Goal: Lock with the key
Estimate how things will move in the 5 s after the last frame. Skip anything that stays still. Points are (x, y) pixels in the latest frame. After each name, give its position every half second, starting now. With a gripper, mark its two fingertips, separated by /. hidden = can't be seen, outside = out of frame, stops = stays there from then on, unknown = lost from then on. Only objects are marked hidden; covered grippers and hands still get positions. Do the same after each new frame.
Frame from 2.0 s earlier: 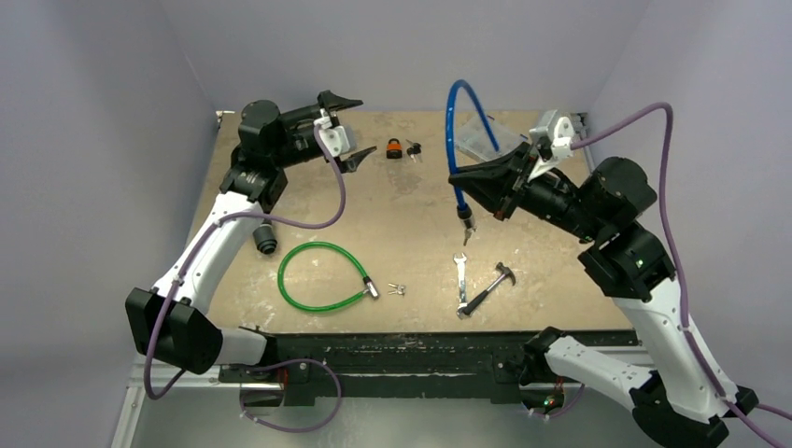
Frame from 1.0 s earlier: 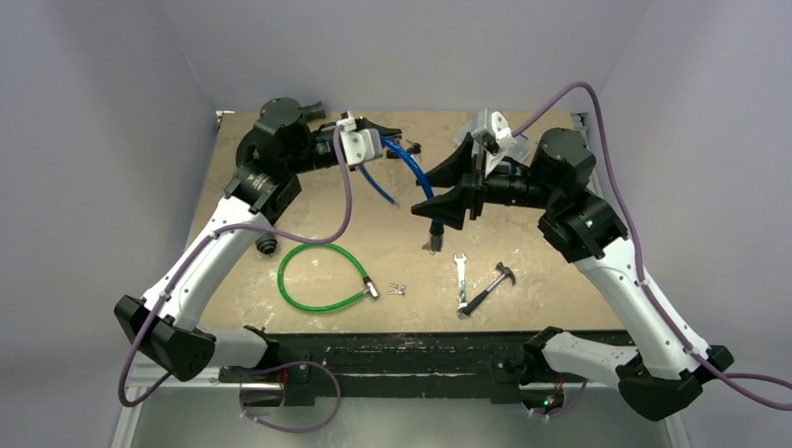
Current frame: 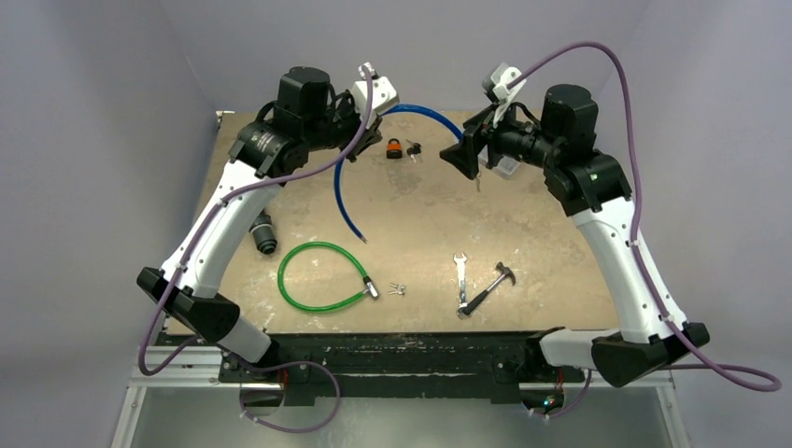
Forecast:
blue cable lock: (402, 158) (400, 168) (400, 171) (412, 142) (404, 131) (399, 124) (398, 104) (398, 80) (408, 68) stops
silver keys of the blue lock: (478, 182) (474, 192) (471, 215) (461, 196) (452, 185) (450, 181) (447, 177) (437, 170) (423, 159) stops
robot's left gripper: (380, 133)/(382, 136) (383, 144)/(385, 147) (385, 149)/(386, 152) (321, 132)/(347, 149) (326, 138)/(352, 160) (338, 135)/(356, 148) (350, 143)/(352, 144) (358, 93)/(361, 92) (376, 79)/(377, 77) (385, 80)/(387, 78) (387, 80)/(389, 78)
robot's right gripper: (442, 151)/(465, 124) (436, 157)/(450, 136) (442, 163)/(443, 161) (438, 140)/(441, 137) (439, 118)/(441, 115) (436, 115)/(439, 112) (439, 109)/(441, 106) (443, 100)/(446, 100) (443, 95)/(446, 96) stops

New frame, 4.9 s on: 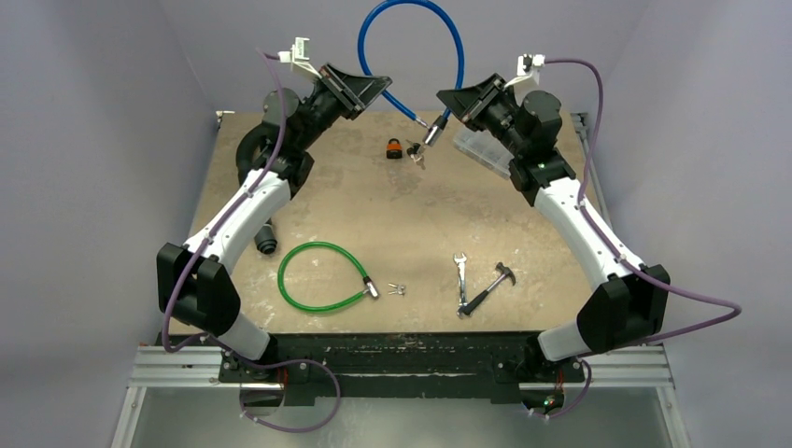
blue cable lock: (412, 64) (412, 62) (410, 64) (408, 64) (408, 67) (418, 80) (417, 91) (413, 97) (407, 100) stops
silver keys of the blue lock: (420, 157) (421, 151) (418, 154) (416, 156) (416, 157) (425, 164) (428, 168) (423, 172) (412, 176) stops
robot's left gripper: (387, 80)/(389, 78) (388, 80)/(390, 79) (388, 81)/(390, 79) (384, 78)/(386, 77) (384, 82)/(386, 81) (397, 95)/(401, 95) (399, 112)/(402, 111) (399, 117)/(402, 116) (381, 113)/(383, 111) (384, 112)/(386, 110) (382, 118)/(383, 116)
robot's right gripper: (442, 93)/(444, 94) (441, 89)/(443, 90) (435, 93)/(437, 95) (435, 93)/(437, 95) (435, 94)/(437, 97) (439, 105)/(442, 108) (437, 119)/(438, 123) (436, 113)/(437, 117) (415, 126)/(420, 135) (402, 123)/(410, 137) (400, 141)/(409, 153)

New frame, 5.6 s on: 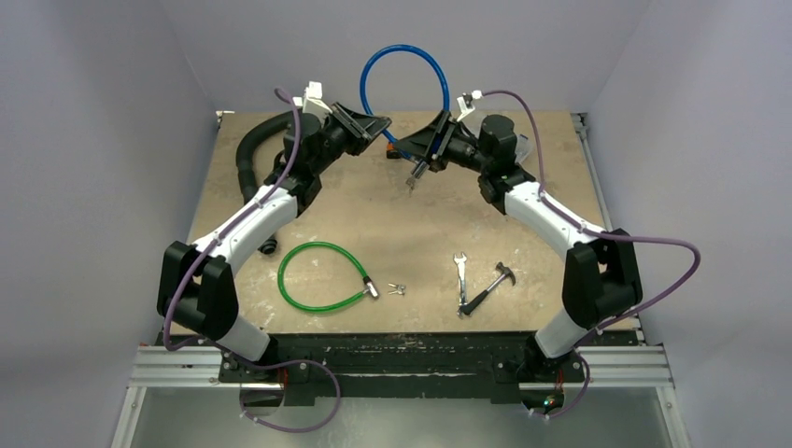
blue cable lock: (405, 105) (401, 102) (399, 93) (396, 89) (400, 95) (404, 94) (407, 99) (412, 95) (419, 88) (422, 79) (421, 75)
silver keys of the blue lock: (411, 184) (411, 183) (415, 177) (418, 166) (418, 177) (415, 174) (416, 169) (415, 164) (413, 155) stops
robot's left gripper: (387, 123)/(388, 120) (386, 122)/(387, 119) (385, 113)/(386, 110) (388, 113)/(389, 109) (390, 115)/(392, 112) (388, 124)/(394, 115) (361, 122)/(384, 117) (345, 132)/(375, 153) (390, 151)/(407, 169) (408, 145)/(416, 149) (412, 140)/(417, 142)
robot's right gripper: (394, 144)/(400, 154) (390, 142)/(393, 147) (394, 128)/(398, 135) (396, 120)/(400, 128) (394, 138)/(395, 142) (391, 138)/(392, 140) (394, 133)/(395, 135) (398, 120)/(398, 122) (401, 111)/(402, 113) (403, 105)/(404, 107) (401, 104)/(402, 106)

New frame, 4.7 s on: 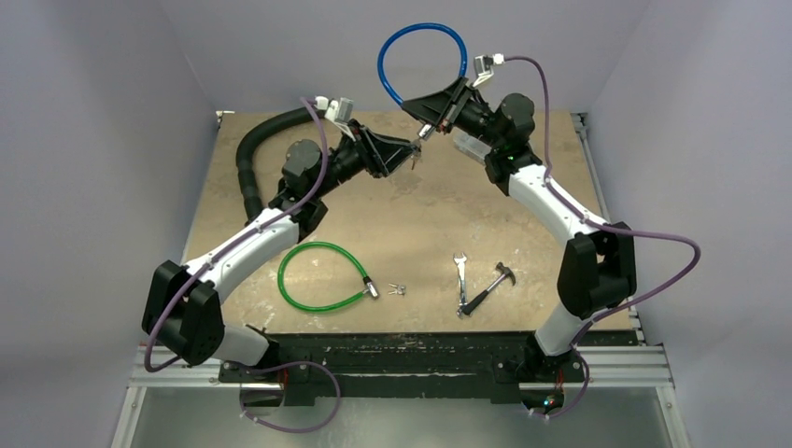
blue cable lock: (422, 75) (420, 74) (419, 70) (420, 80) (424, 106) (428, 134) (430, 174) (429, 193) (427, 199) (427, 208) (398, 205)
silver keys of the blue lock: (416, 153) (416, 152) (419, 152) (418, 159) (411, 173) (401, 189) (385, 204) (384, 206) (384, 209) (385, 223) (364, 204)
robot's left gripper: (408, 141)/(415, 145) (417, 140)/(418, 141) (419, 141)/(420, 142) (421, 144)/(421, 144) (432, 180)/(432, 181) (394, 185)/(395, 185) (383, 202)/(384, 202) (382, 205)/(383, 205) (382, 208)/(383, 208) (383, 221)/(384, 221) (358, 189)/(359, 189)
robot's right gripper: (403, 104)/(404, 106) (401, 104)/(402, 106) (401, 103)/(401, 104) (405, 102)/(404, 102) (424, 76)/(423, 76) (421, 152)/(422, 154) (421, 185)/(422, 188) (419, 199)/(421, 202) (417, 209)/(420, 211) (419, 219)/(427, 228) (394, 223)/(394, 224)

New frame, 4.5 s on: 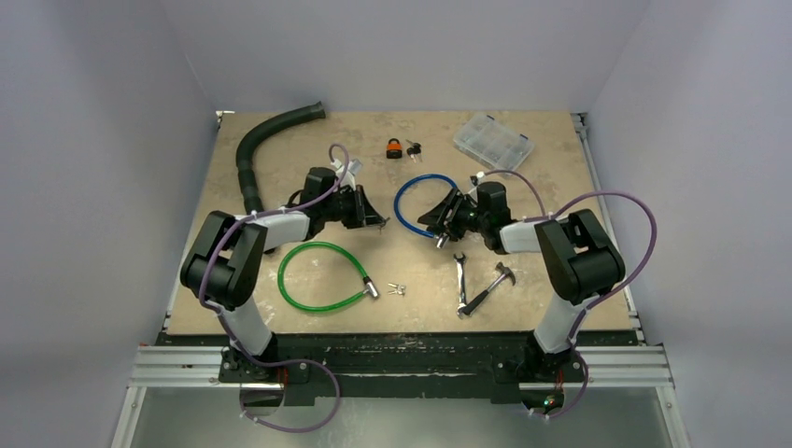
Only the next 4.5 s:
blue cable lock: (427, 208) (398, 205) (373, 201) (372, 199) (367, 200) (363, 209) stops
silver keys of the blue lock: (385, 223) (364, 204) (345, 187) (345, 187) (344, 186) (346, 187) (415, 209) (426, 216) stops
robot's left gripper: (383, 221)/(384, 221) (357, 189)/(358, 189) (343, 183)/(345, 183) (342, 181)/(343, 182) (342, 182)/(343, 182) (345, 182)/(346, 182) (412, 207)/(413, 207) (428, 213)/(429, 213) (413, 200)/(432, 208) (370, 169)/(395, 177)
robot's right gripper: (419, 219)/(427, 228) (393, 223)/(394, 224) (371, 207)/(383, 214) (373, 208)/(402, 211) (367, 199)/(397, 200) (393, 193)/(419, 195) (436, 176)/(460, 178) (454, 183)/(479, 187) (453, 188)/(477, 191) (452, 191)/(476, 191)

